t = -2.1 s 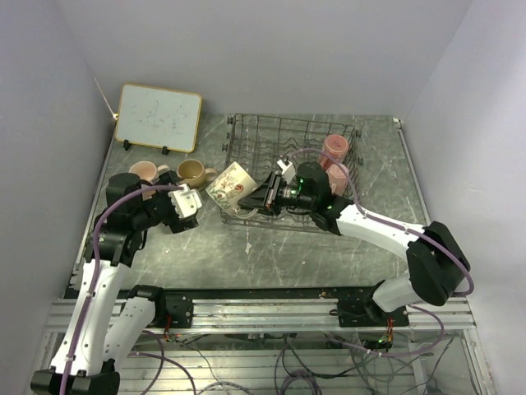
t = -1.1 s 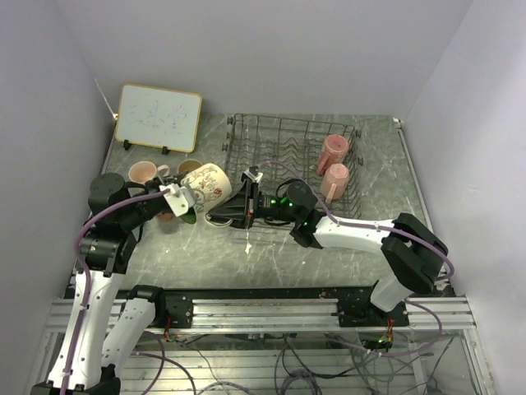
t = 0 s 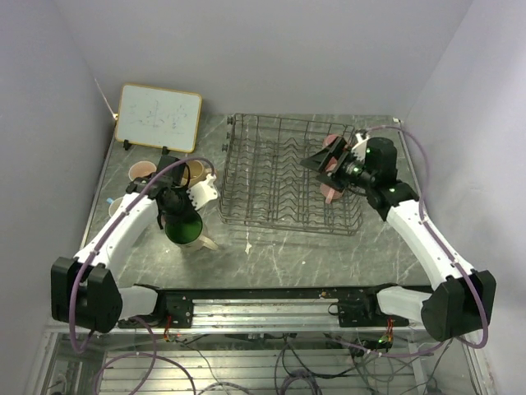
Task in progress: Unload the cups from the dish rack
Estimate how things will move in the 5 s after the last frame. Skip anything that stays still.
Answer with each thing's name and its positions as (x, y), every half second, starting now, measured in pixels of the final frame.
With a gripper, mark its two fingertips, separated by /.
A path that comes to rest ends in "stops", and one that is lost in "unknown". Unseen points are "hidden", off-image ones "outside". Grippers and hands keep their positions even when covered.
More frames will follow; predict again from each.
cream floral mug with green interior: (187, 232) (194, 228) (200, 222) stops
light pink mug with white interior: (334, 181) (334, 181) (334, 181) (334, 181) (334, 181) (334, 181) hidden (276, 154) (224, 174) (214, 192) (211, 198)
robot's left gripper: (180, 218)/(181, 220) (189, 213)/(190, 216) (188, 186)/(196, 209) (179, 168)/(191, 195) (176, 175)/(191, 203) (177, 180)/(192, 208) (179, 184)/(194, 212) (183, 177)/(200, 207) (188, 171)/(204, 203) (189, 173)/(202, 198) (199, 182)/(202, 189)
robot's right gripper: (302, 162)/(316, 176) (337, 151)/(354, 167) (330, 164)/(354, 177) (321, 183)/(343, 189) (326, 189)/(339, 192) (329, 196)/(333, 197) (330, 170)/(334, 171) (272, 171)/(274, 172) (225, 199)/(225, 200) (216, 219)/(216, 220) (212, 224)/(211, 225)

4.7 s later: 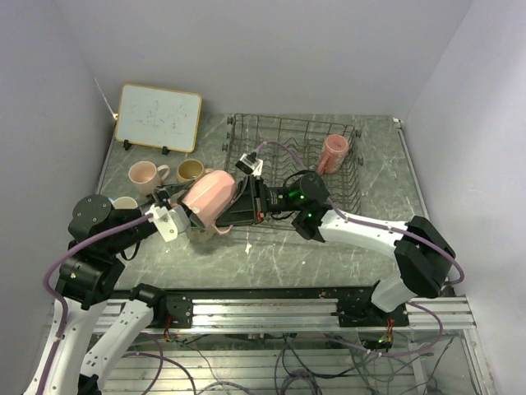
light pink mug with white interior: (210, 197) (213, 199) (227, 211) (236, 235) (236, 247) stops
robot's left gripper: (195, 180)/(203, 195) (203, 178)/(206, 183) (221, 197)/(223, 201) (245, 225)/(245, 230) (234, 237)/(235, 241) (232, 237)/(236, 245) (231, 217)/(243, 242) (225, 213)/(234, 240) (184, 189)/(200, 215) (171, 190)/(189, 217) (177, 180)/(196, 206)
robot's right gripper: (216, 222)/(215, 223) (217, 213)/(214, 218) (274, 171)/(293, 179) (325, 157)/(349, 169) (322, 157)/(347, 169) (306, 158)/(333, 165) (311, 161)/(335, 167) (317, 168)/(330, 171) (322, 169)/(325, 169) (328, 165)/(331, 165) (322, 159)/(325, 159)

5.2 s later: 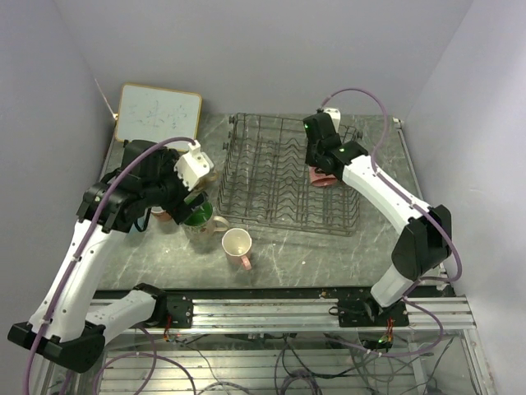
dark pink patterned mug: (324, 165) (286, 172) (255, 170) (232, 159) (213, 154) (207, 155) (205, 152) (208, 155) (220, 175) (253, 200) (273, 225)
robot's left gripper: (177, 179)/(197, 206) (192, 158)/(211, 187) (201, 168)/(220, 194) (203, 165)/(223, 191) (192, 175)/(215, 200) (189, 172)/(214, 195) (184, 158)/(211, 177) (188, 156)/(199, 164) (203, 169)/(204, 170) (249, 182)/(249, 184) (275, 217)/(274, 219)
robot's right gripper: (313, 157)/(316, 157) (281, 162)/(283, 163) (250, 155)/(251, 157) (228, 146)/(229, 148) (207, 140)/(208, 142) (206, 141)/(206, 143) (202, 139)/(203, 141) (205, 144)/(206, 146) (225, 163)/(225, 165) (262, 173)/(270, 185) (332, 160)/(355, 175)

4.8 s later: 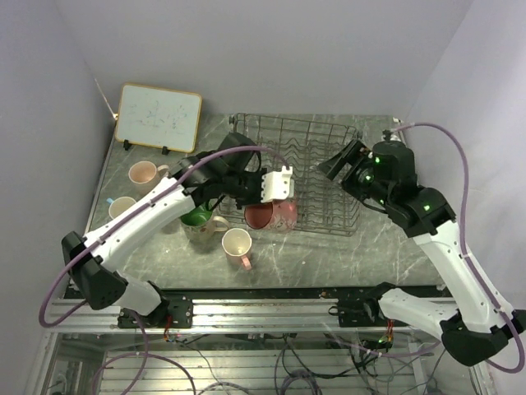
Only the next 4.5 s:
dark pink patterned mug: (271, 215) (277, 249) (283, 263) (287, 260) stops
robot's left gripper: (268, 200)/(268, 202) (283, 250)/(282, 251) (284, 246)/(283, 250) (294, 217)/(287, 246) (191, 139)/(214, 162) (164, 184)/(191, 198) (160, 204)/(187, 212) (158, 209)/(179, 212) (154, 208)/(181, 210) (153, 208)/(181, 210)
robot's right gripper: (319, 166)/(338, 180) (365, 156)/(388, 174) (367, 160)/(390, 178) (364, 162)/(389, 181) (380, 178)/(407, 195) (376, 193)/(403, 208) (371, 205)/(399, 217) (369, 216)/(398, 227) (362, 213)/(391, 219) (358, 212)/(388, 216)

